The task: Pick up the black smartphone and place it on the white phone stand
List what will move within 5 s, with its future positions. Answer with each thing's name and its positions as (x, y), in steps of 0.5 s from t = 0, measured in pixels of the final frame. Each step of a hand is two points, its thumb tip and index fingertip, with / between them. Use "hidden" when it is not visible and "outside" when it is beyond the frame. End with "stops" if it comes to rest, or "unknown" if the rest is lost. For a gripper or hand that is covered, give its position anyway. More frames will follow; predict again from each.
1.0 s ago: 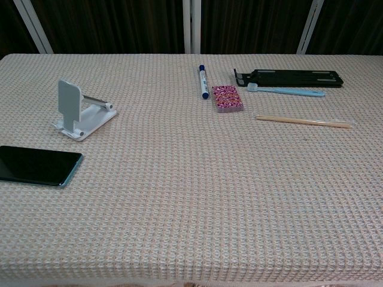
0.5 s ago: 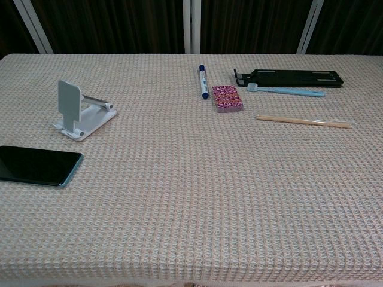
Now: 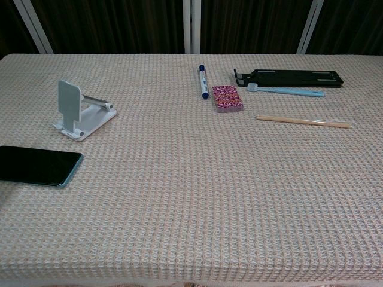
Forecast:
black smartphone: (34, 166) (34, 166) (34, 166) (34, 166) (34, 167) (32, 164) (20, 159) (2, 96) hidden (25, 55) (51, 67)
left robot hand: outside (5, 182)/(42, 130) (19, 195)/(63, 147) (25, 194)/(66, 149) (30, 189)/(63, 153) (29, 187)/(63, 151) (24, 178)/(52, 145) (0, 109)/(10, 80) outside (39, 53)/(13, 25) (65, 64)/(43, 36)

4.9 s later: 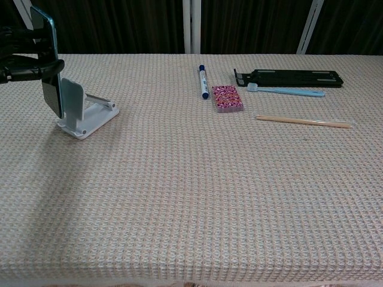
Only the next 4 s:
black smartphone: (50, 65) (59, 74) (66, 79) (64, 75) (67, 83) (69, 83) (72, 85) (78, 88) (78, 87)
left robot hand: (63, 63)/(42, 33) (71, 71)/(49, 45) (79, 75)/(57, 51) (78, 71)/(54, 47) (81, 79)/(60, 55) (83, 80)/(62, 54) (85, 82)/(65, 56) (92, 86)/(73, 59) (87, 84)/(62, 50)

